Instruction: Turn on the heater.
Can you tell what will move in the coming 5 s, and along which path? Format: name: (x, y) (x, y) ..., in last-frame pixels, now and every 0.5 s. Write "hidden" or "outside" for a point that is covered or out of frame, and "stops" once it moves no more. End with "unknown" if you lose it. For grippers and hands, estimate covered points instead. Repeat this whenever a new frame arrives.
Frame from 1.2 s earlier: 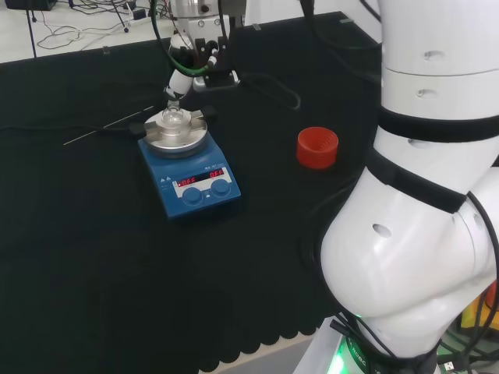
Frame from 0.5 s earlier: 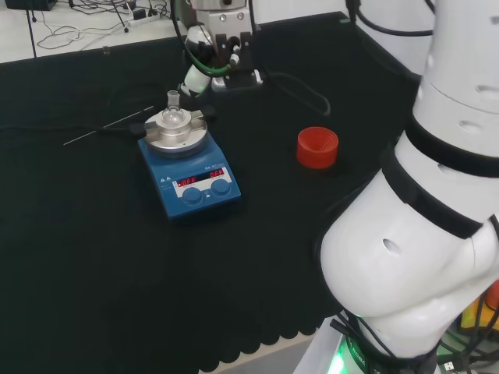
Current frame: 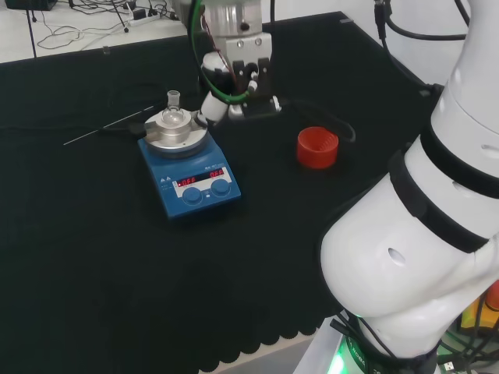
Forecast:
robot's hand: (199, 105) (211, 141) (221, 148) (223, 162) (206, 179) (205, 182) (205, 186) (212, 188) (206, 189) (211, 191) (217, 192)

